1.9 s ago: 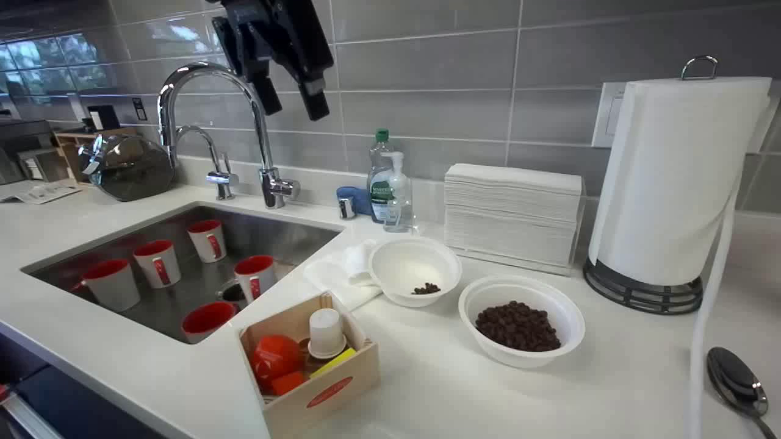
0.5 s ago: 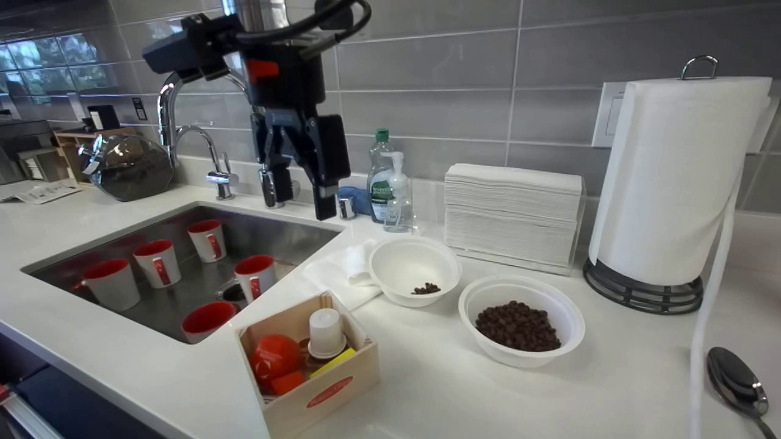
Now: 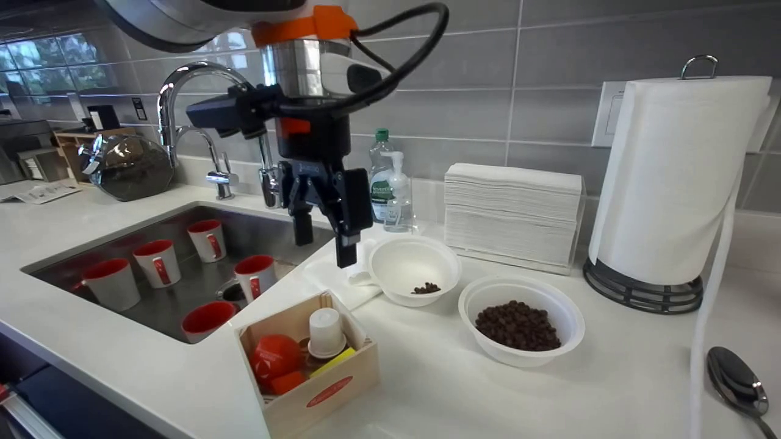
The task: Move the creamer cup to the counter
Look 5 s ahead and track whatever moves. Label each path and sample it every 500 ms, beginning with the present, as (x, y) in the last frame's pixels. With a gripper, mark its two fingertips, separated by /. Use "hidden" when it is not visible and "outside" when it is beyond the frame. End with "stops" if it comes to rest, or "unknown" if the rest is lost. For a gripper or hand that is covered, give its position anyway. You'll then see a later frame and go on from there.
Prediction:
wooden crate with toy food: (309, 365) (309, 365) (311, 364) (313, 363) (316, 361) (322, 361) (333, 355) stops
gripper: (346, 265)/(306, 246) (351, 308)/(315, 284) (350, 343)/(316, 316) (351, 343)/(332, 328) (344, 325)/(344, 325) (351, 330)/(341, 322) (376, 320)/(343, 297) (375, 322)/(339, 296) (370, 326)/(332, 300) (360, 324)/(324, 297) (356, 330)/(320, 303)

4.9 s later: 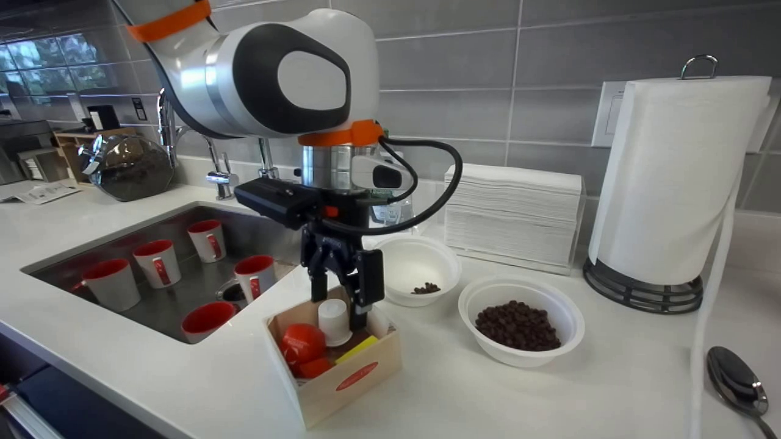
white creamer cup: (334, 323) (333, 323) (336, 322) (339, 323) (337, 321) (341, 323) (347, 327) (346, 322) (332, 288) (368, 264) (419, 341)
gripper: (357, 328)/(321, 302) (354, 339)/(319, 312) (369, 331)/(333, 306) (364, 329)/(338, 312) (358, 342)/(319, 316) (353, 342)/(329, 326) (353, 337)/(337, 327) (351, 333)/(337, 324) (335, 298)/(321, 288) (371, 272)/(357, 259) (419, 352)/(405, 328)

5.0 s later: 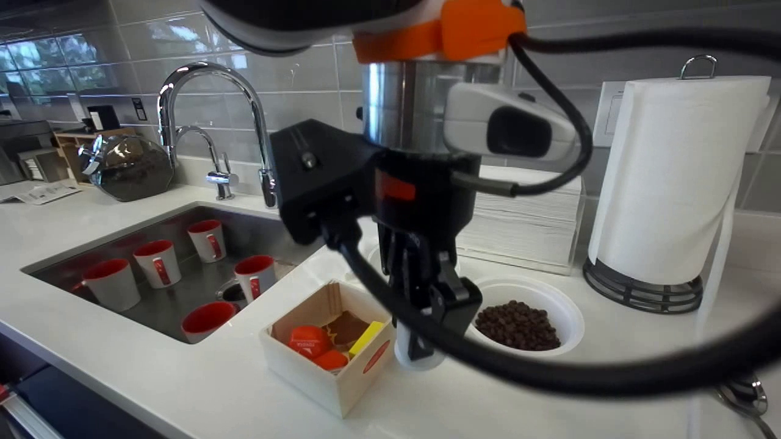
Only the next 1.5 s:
white creamer cup: (419, 341) (422, 405) (419, 412) (408, 383)
gripper: (419, 352)/(405, 328) (420, 427)/(407, 399) (429, 431)/(400, 372) (427, 368)/(394, 326)

